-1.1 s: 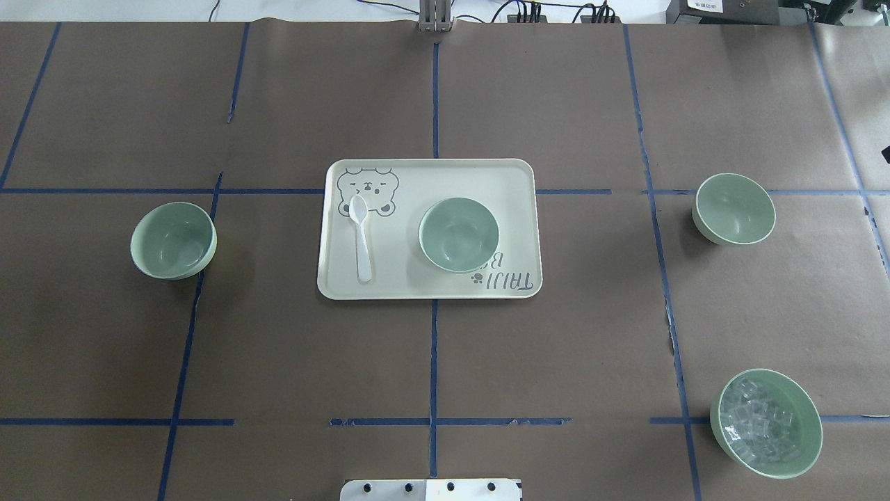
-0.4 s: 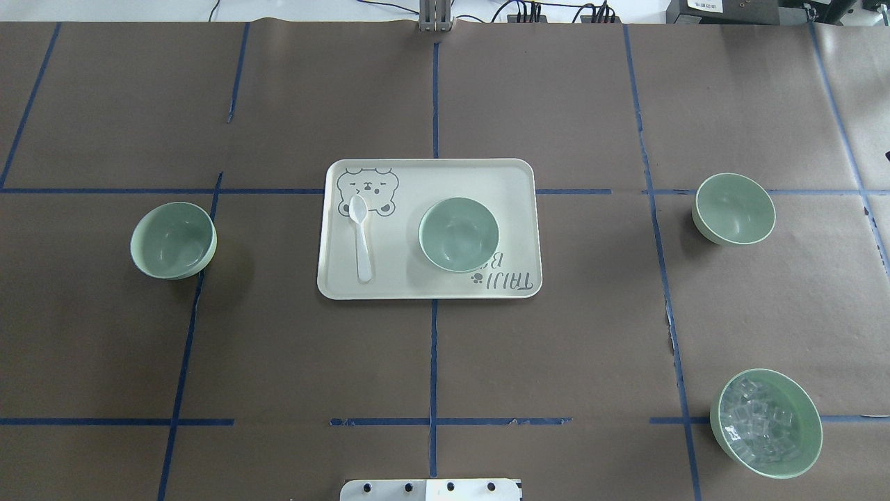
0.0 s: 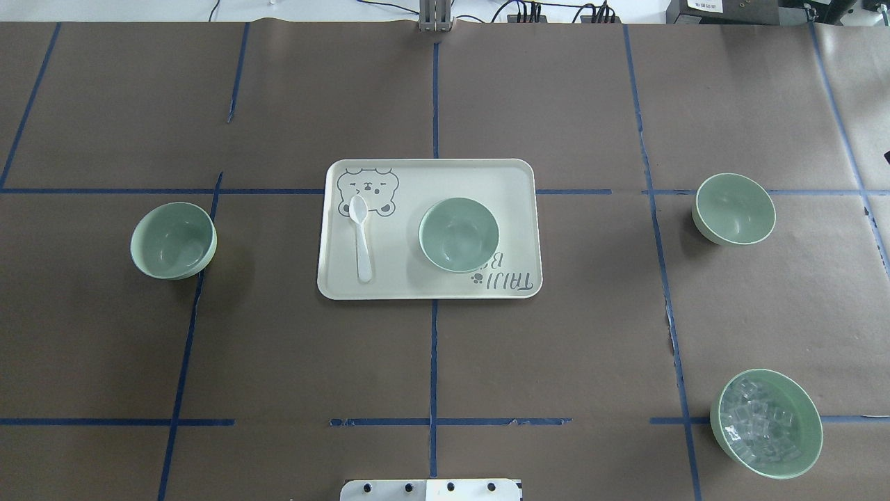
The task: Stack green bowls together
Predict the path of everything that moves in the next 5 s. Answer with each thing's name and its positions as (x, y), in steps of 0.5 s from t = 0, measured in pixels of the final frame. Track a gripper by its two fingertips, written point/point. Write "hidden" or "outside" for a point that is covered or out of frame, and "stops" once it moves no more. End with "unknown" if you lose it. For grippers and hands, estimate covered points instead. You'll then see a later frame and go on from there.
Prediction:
green bowl: (174, 241) (174, 241) (174, 241) (174, 241) (174, 241) (182, 236) (228, 206) (287, 174) (337, 185) (388, 197) (435, 208)
robot's left gripper: outside outside/(8, 214) (35, 208)/(84, 216) (94, 221)/(144, 226) (120, 234)/(162, 238) (150, 235)/(156, 236) (195, 204)/(197, 204) (252, 170)/(255, 170) (305, 176)/(308, 176) (338, 190)/(340, 190) (395, 216)/(398, 216)
robot's right gripper: outside (878, 167)/outside (860, 173)/outside (852, 178)/outside (842, 185)/outside (817, 196)/(864, 182) (777, 200)/(823, 190) (755, 204)/(799, 194) (743, 207)/(785, 199) (748, 210)/(766, 207) (750, 207)/(752, 207)

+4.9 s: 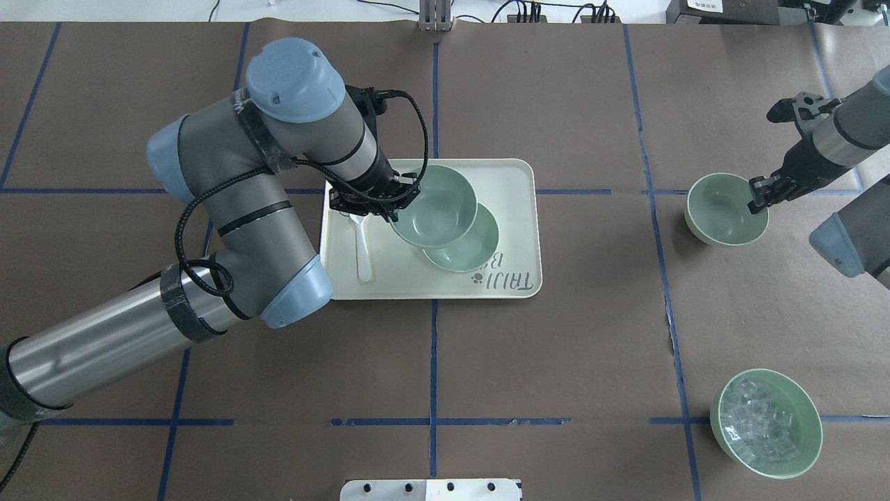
green bowl: (432, 207) (452, 216) (460, 223) stops
green bowl: (726, 209) (707, 195) (672, 173) (615, 155) (512, 184) (472, 214) (462, 219) (463, 227) stops
robot's left gripper: (390, 215)/(393, 215) (418, 221)/(421, 220) (414, 225)/(426, 223) (358, 194)/(408, 190) (251, 142)/(306, 141) (228, 127)/(284, 125) (226, 126)/(282, 125) (219, 127)/(275, 125) (119, 112)/(174, 124) outside outside
robot's right gripper: (751, 208)/(754, 208) (732, 195)/(734, 195) (715, 182)/(718, 182) (642, 161)/(644, 162) (544, 200)/(547, 201) (508, 225)/(510, 225) (498, 231)/(500, 232) (485, 217)/(517, 226) (574, 162)/(623, 179) (726, 148)/(776, 151) (872, 141)/outside

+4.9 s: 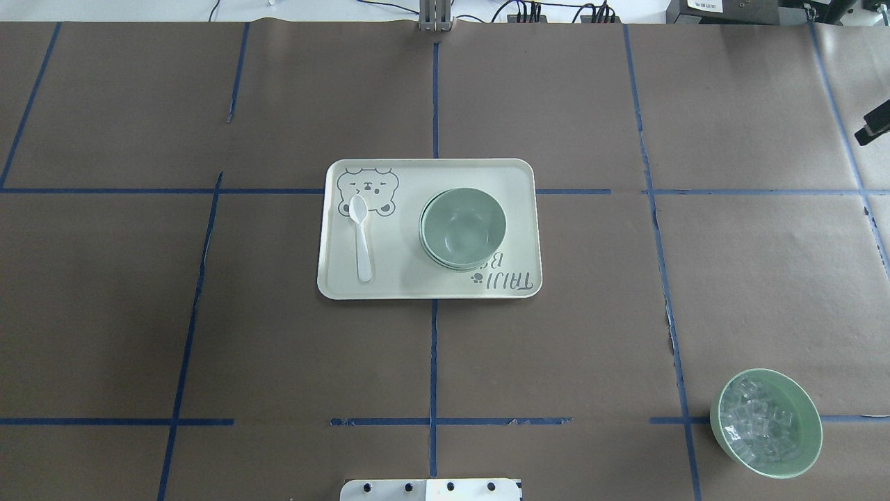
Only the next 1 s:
robot's right gripper: (857, 141)/outside outside outside

